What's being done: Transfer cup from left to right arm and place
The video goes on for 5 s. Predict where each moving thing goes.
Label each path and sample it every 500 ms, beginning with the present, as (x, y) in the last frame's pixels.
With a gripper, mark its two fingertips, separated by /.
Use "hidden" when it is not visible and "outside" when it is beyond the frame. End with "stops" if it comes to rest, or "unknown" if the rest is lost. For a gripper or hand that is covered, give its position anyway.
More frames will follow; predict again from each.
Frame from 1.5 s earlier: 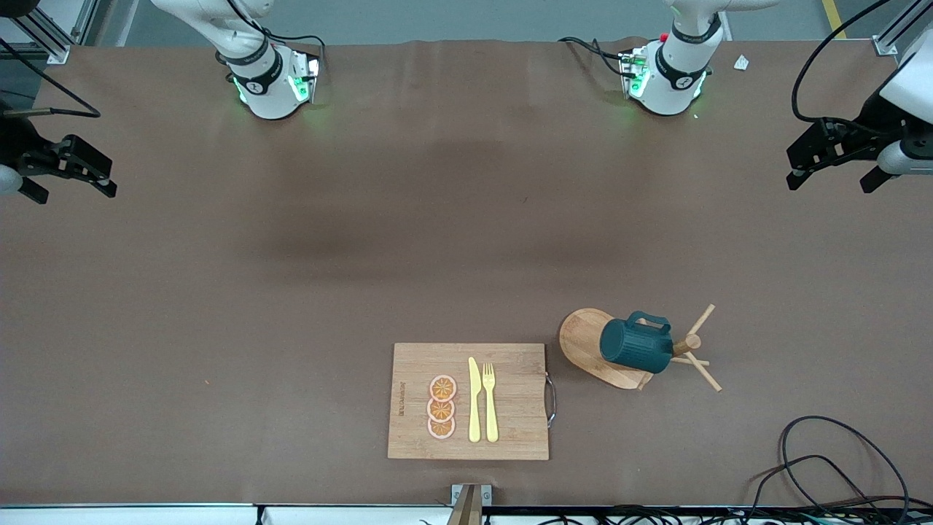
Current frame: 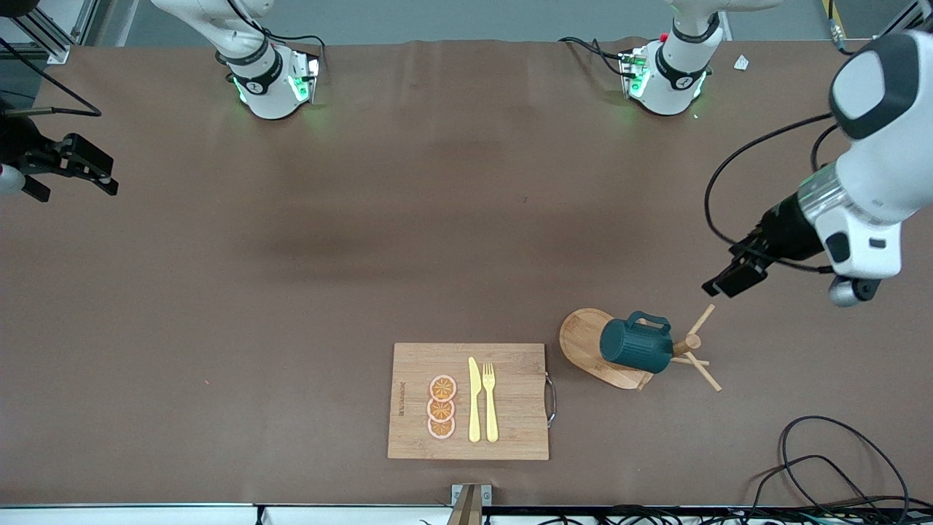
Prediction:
dark teal cup: (636, 343) (636, 343) (636, 343) (635, 344) (633, 346) (625, 347) (602, 341) (556, 319) (504, 292) (452, 265) (442, 259)
robot's left gripper: (709, 288)/(733, 254) (649, 330)/(658, 286) (642, 347)/(646, 302) (636, 361)/(638, 316) (632, 369)/(634, 326) (625, 369)/(627, 329) (603, 364)/(606, 324) (547, 332)/(557, 294) (473, 286)/(497, 258) (426, 264)/(458, 248) (410, 256)/(445, 249)

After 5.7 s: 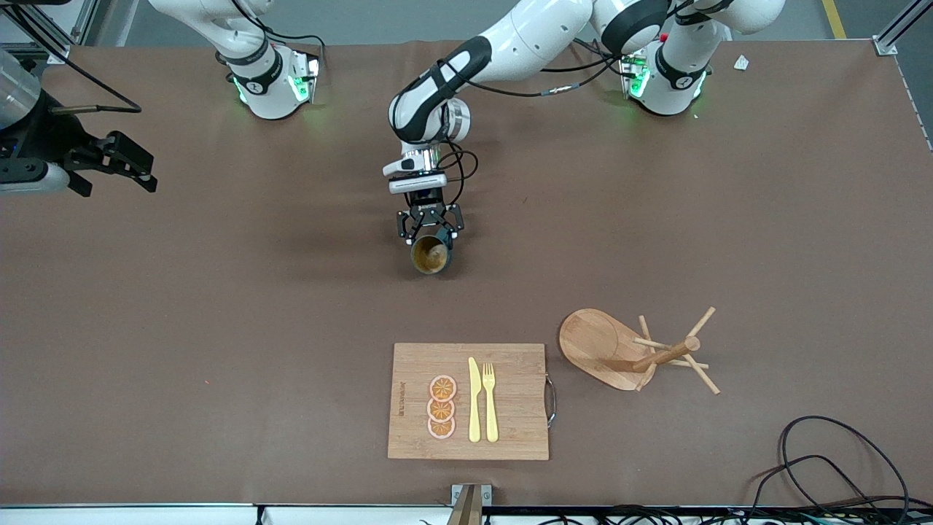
robot's left gripper: (417, 254)/(449, 250) (413, 239)/(449, 232) (404, 215)/(442, 205) (434, 235)/(479, 226) (504, 268)/(556, 264) (602, 282)/(659, 283) (740, 248)/(802, 251) (808, 184)/(873, 184) (794, 181)/(858, 182) (798, 189)/(862, 190) (798, 192)/(862, 193)
robot's right gripper: (93, 191)/(153, 187) (98, 191)/(158, 186) (106, 192)/(164, 188) (129, 196)/(184, 191) (202, 184)/(254, 182) (256, 196)/(305, 195) (336, 222)/(379, 223) (371, 235)/(411, 236) (382, 238)/(417, 238) (391, 235)/(422, 237) (407, 235)/(424, 237)

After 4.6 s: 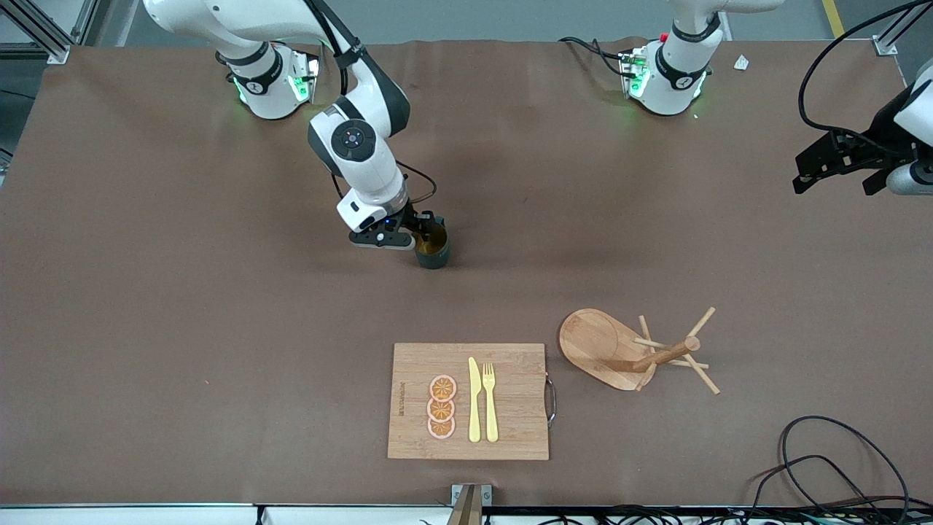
dark teal cup: (432, 245) (433, 245) (433, 246) (406, 250) (347, 256) (297, 252) (271, 246) (245, 241) (229, 245) (221, 251) (214, 257)
robot's right gripper: (394, 235)/(424, 237) (408, 236)/(424, 237) (418, 237)/(420, 237) (391, 244)/(393, 244) (330, 257)/(331, 256) (271, 259)/(272, 257) (221, 255)/(222, 254) (226, 248)/(226, 247) (212, 255)/(212, 254) (199, 266)/(199, 264) (196, 273)/(199, 263)

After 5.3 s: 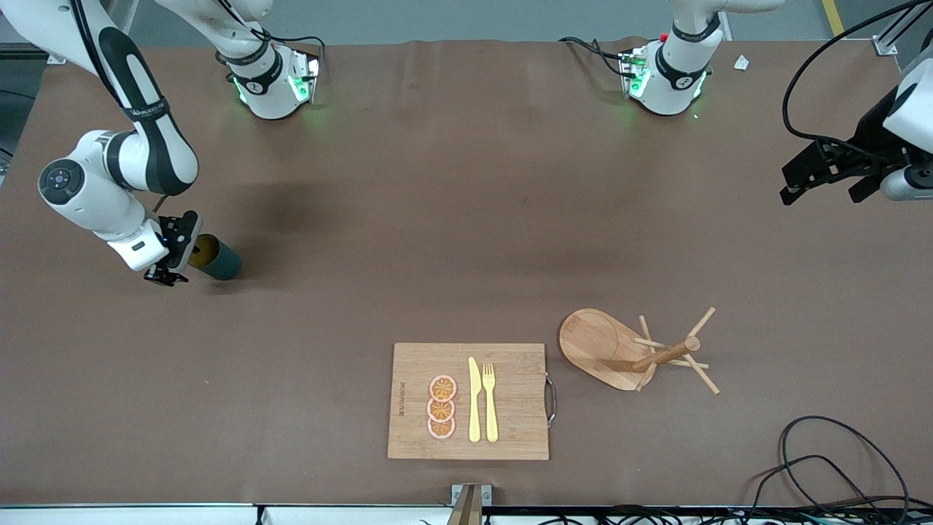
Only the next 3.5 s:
robot's right gripper: (182, 279)/(192, 252) (131, 282)/(149, 241) (91, 273)/(128, 236) (68, 199)/(121, 178) (101, 179)/(154, 167) (100, 179)/(154, 167) (108, 177)/(161, 165) (104, 172)/(156, 160)

